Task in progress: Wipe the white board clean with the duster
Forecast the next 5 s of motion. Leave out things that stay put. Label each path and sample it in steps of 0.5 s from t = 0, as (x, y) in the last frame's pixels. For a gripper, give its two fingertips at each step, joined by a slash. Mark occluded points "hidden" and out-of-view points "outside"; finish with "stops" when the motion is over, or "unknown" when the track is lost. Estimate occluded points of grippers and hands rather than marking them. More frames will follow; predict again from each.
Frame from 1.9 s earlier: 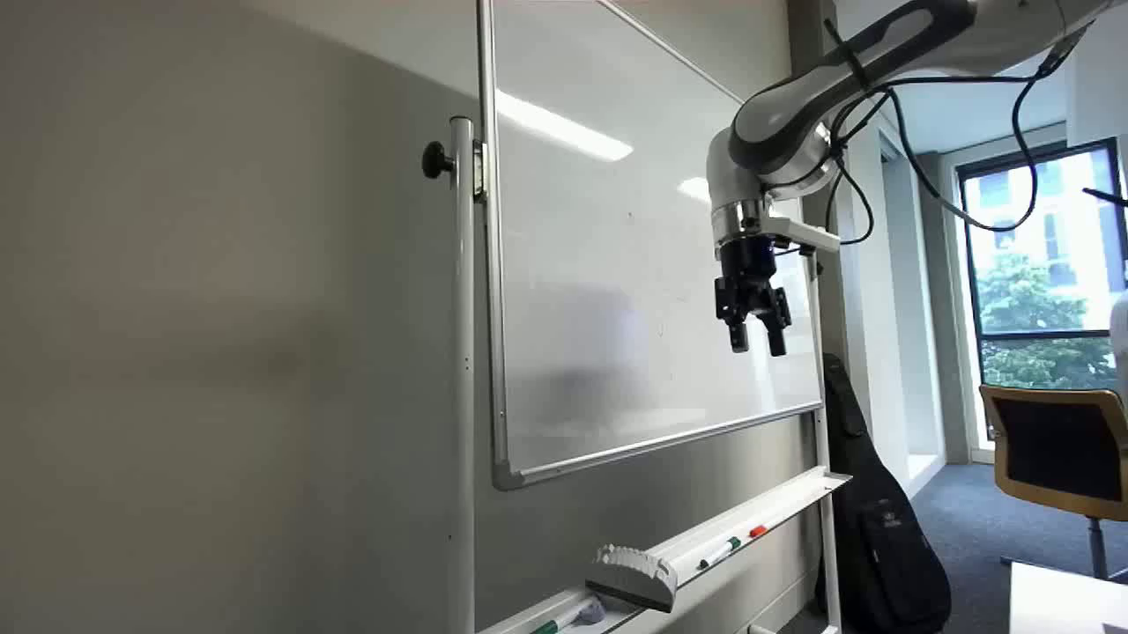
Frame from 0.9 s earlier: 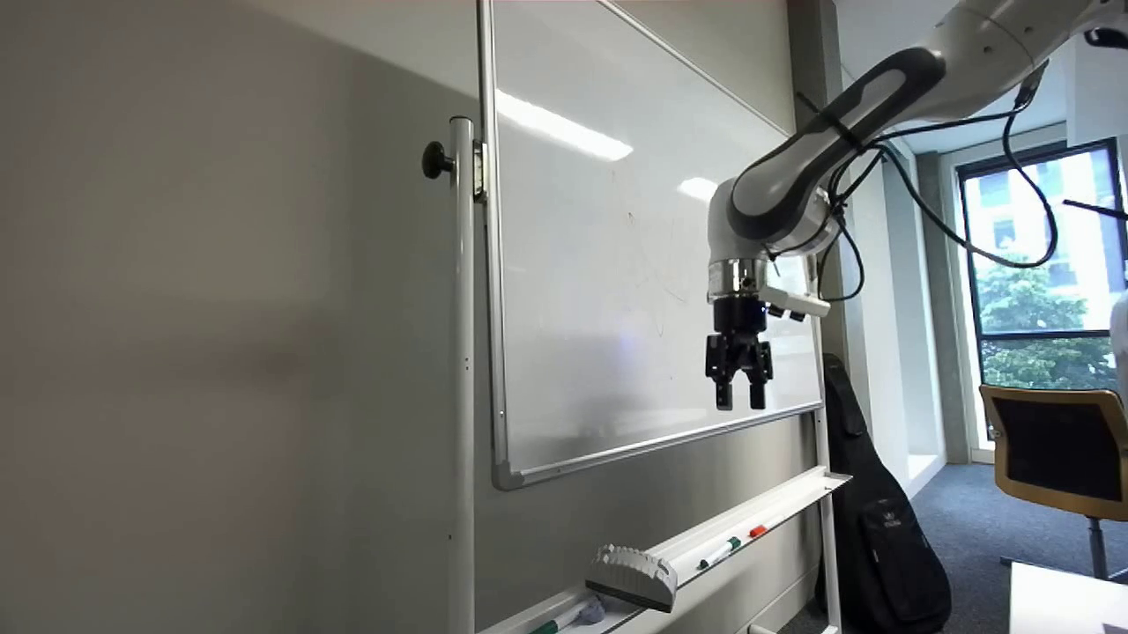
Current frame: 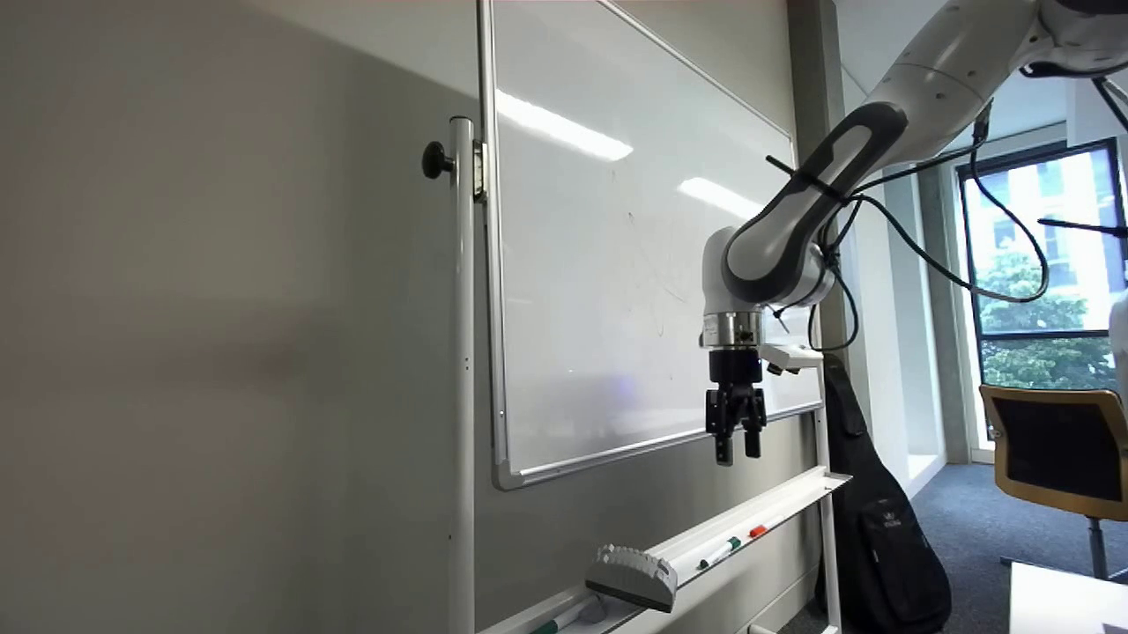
grey whiteboard duster: (633, 578) (633, 578) (633, 578) (633, 578) (633, 578) (633, 577) (634, 574) (632, 574) (629, 577) (638, 581) (655, 586)
gripper: (751, 458)/(725, 466) (751, 458)/(728, 469) (720, 493)/(710, 516) (687, 515)/(674, 545) (653, 533)/(635, 566) (661, 547)/(645, 585) (664, 551)/(650, 590) (659, 554)/(644, 593) (646, 563)/(633, 602) (649, 581)/(643, 608) (677, 588)/(667, 613)

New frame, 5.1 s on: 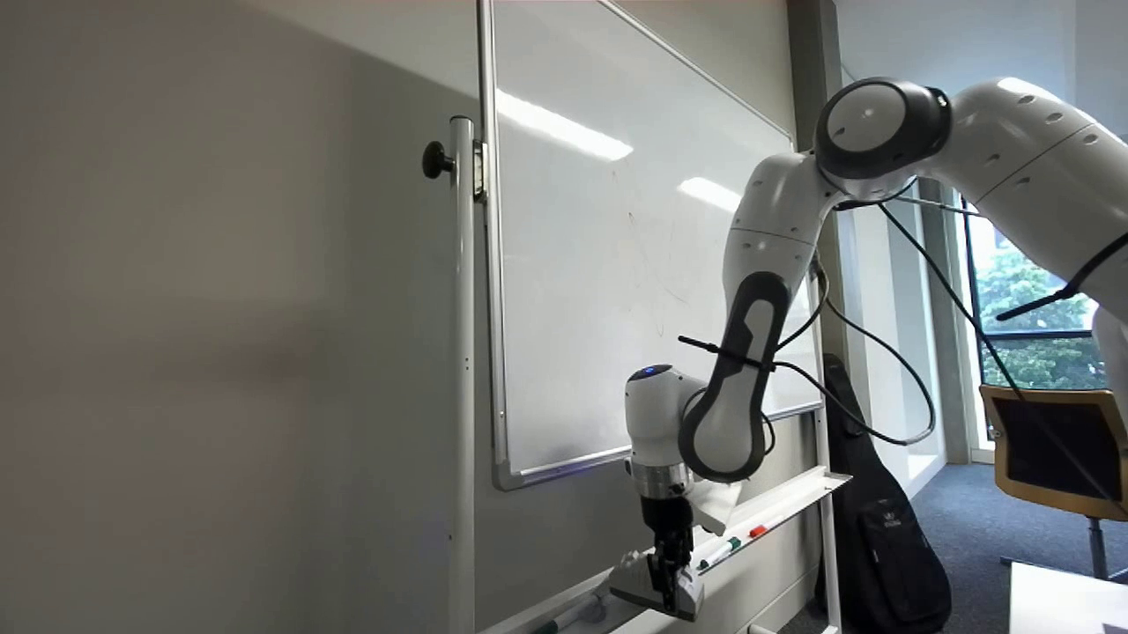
grey whiteboard duster: (657, 586) (673, 543) (675, 475) (678, 447) (675, 402) (668, 365) (662, 314) (667, 280) (673, 266) stops
gripper: (681, 587)/(670, 611) (697, 547)/(683, 566) (696, 483)/(679, 497) (701, 456)/(682, 469) (694, 413)/(671, 421) (686, 384)/(662, 390) (673, 327)/(649, 334) (680, 299)/(654, 307) (685, 283)/(659, 290) stops

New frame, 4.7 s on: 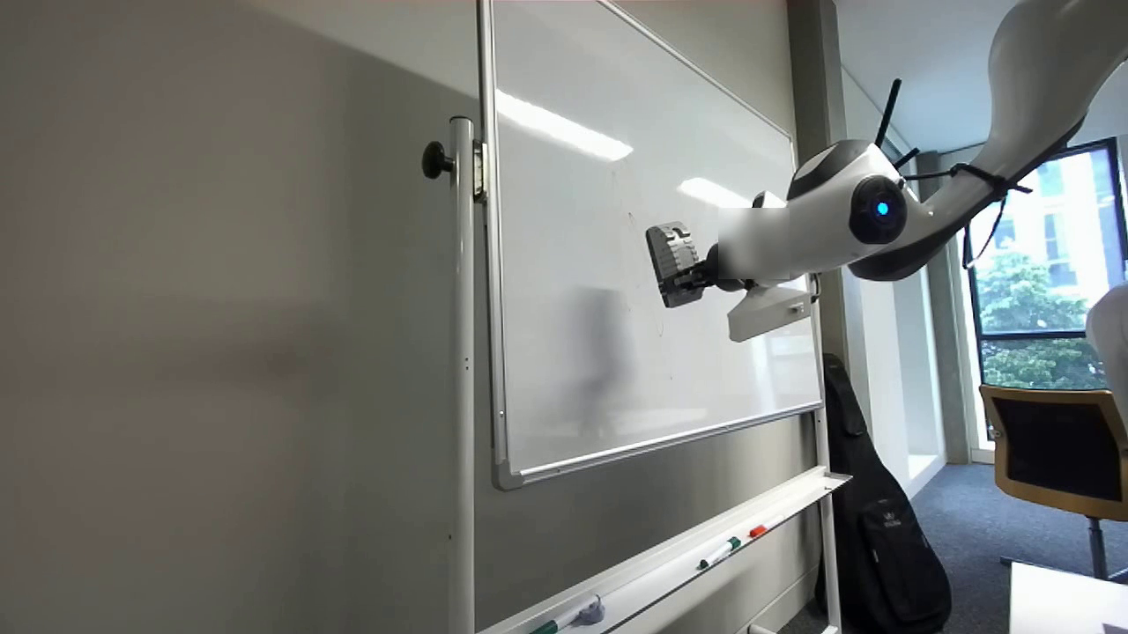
grey whiteboard duster: (675, 264) (675, 264) (675, 264) (675, 264) (675, 265) (674, 259) (668, 252) (652, 244) (644, 241) (655, 241) (673, 236)
gripper: (687, 283)/(660, 291) (687, 284)/(660, 291) (687, 284)/(661, 291) (687, 284)/(661, 291) (687, 284)/(661, 291) (686, 281)/(660, 288) (680, 271)/(653, 274) (657, 264)/(631, 264) (648, 263)/(624, 262) (655, 262)/(631, 261) (692, 260)/(668, 260)

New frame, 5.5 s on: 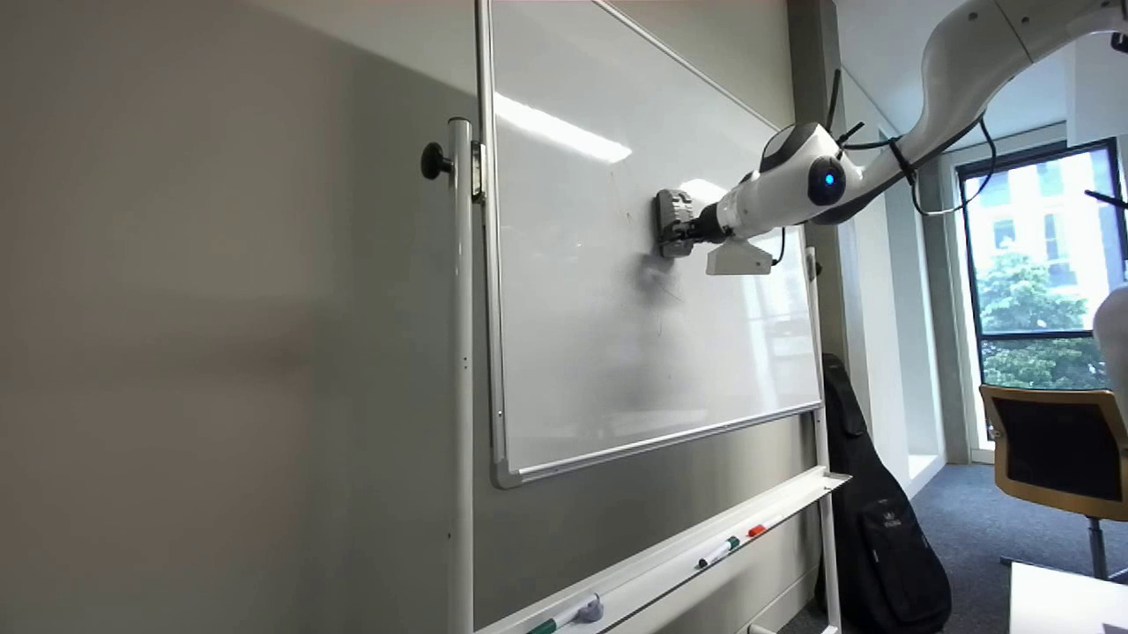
grey whiteboard duster: (673, 224) (637, 208) (612, 195) (651, 204) (654, 205) (658, 206) (655, 204) (613, 189) (602, 183) (617, 178) (670, 177)
gripper: (680, 244)/(659, 243) (631, 219)/(611, 216) (612, 218)/(592, 215) (661, 227)/(643, 226) (720, 233)/(701, 233) (693, 230)/(674, 231) (661, 224)/(643, 223) (618, 212)/(601, 211) (594, 209)/(578, 208) (617, 198)/(603, 198) (672, 196)/(656, 198)

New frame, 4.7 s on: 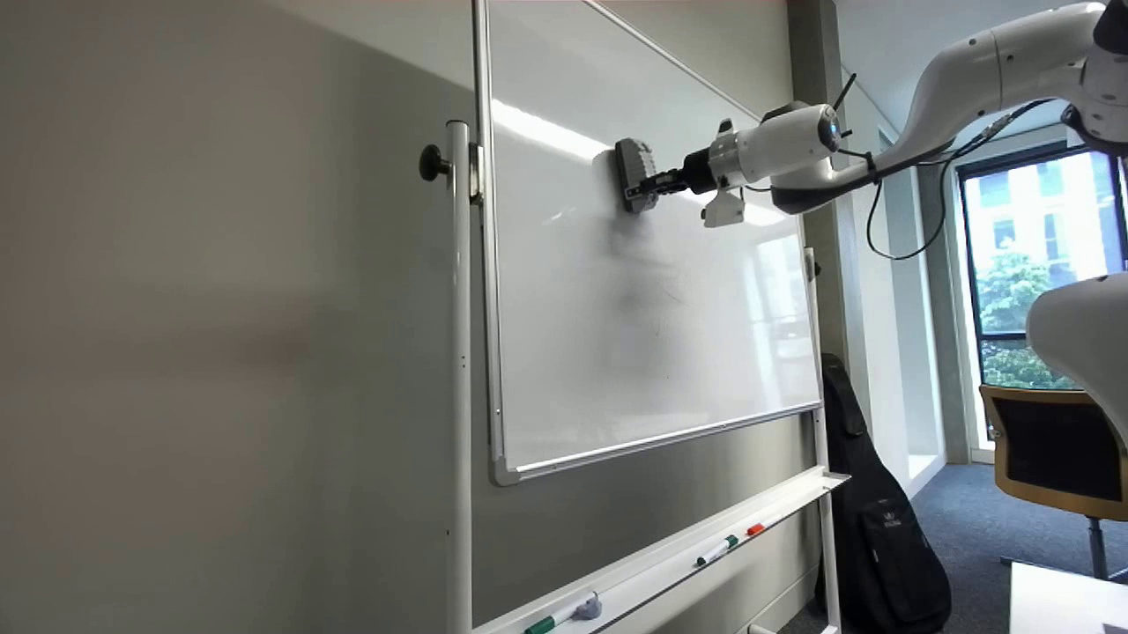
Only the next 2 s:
grey whiteboard duster: (636, 176) (699, 178) (745, 181) (710, 190) (696, 195)
gripper: (640, 197)/(626, 198) (706, 195)/(689, 197) (759, 196)/(739, 199) (715, 204)/(696, 207) (700, 220)/(681, 219)

